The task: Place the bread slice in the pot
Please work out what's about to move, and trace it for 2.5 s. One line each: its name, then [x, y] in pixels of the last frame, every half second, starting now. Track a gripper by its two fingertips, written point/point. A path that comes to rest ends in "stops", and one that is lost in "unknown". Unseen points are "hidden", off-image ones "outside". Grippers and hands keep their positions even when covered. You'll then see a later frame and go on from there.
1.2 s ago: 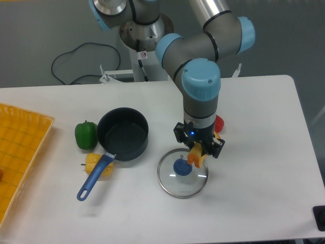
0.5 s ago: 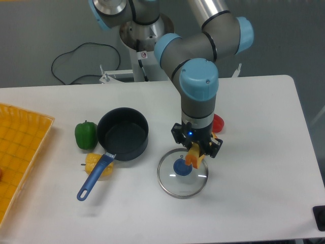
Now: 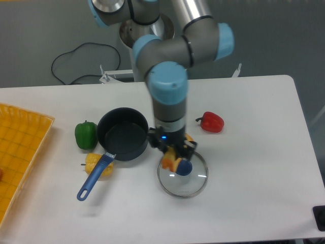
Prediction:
bread slice: [177, 151] [143, 137] [133, 132] [126, 127] [124, 132] [122, 137]
gripper: [178, 160]/[167, 157] [140, 145]/[131, 140] [128, 137]/[119, 131] [123, 134]/[115, 128] [127, 137]/[107, 122] [128, 138]/[107, 123]

